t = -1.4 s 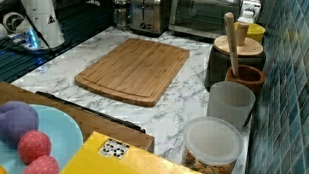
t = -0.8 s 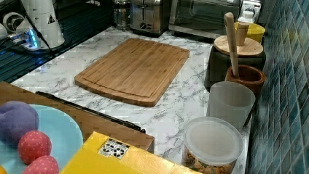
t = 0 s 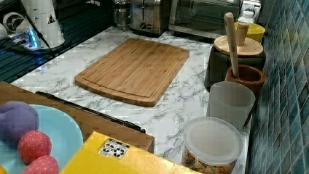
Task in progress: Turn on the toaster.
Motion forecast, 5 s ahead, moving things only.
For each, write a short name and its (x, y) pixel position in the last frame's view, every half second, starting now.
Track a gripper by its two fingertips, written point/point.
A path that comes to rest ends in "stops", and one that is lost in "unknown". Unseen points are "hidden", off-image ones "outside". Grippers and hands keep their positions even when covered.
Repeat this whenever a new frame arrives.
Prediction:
black toaster lever: (142, 6) (142, 6) (142, 6) (142, 6) (142, 6) (142, 6) (142, 7) (142, 10) (142, 15) (142, 19) (142, 19)
robot gripper: outside outside outside outside outside outside (140, 5)/(143, 6) (140, 8)/(143, 8) (140, 12)/(143, 13) (140, 16)/(143, 17) (140, 17)/(143, 17)

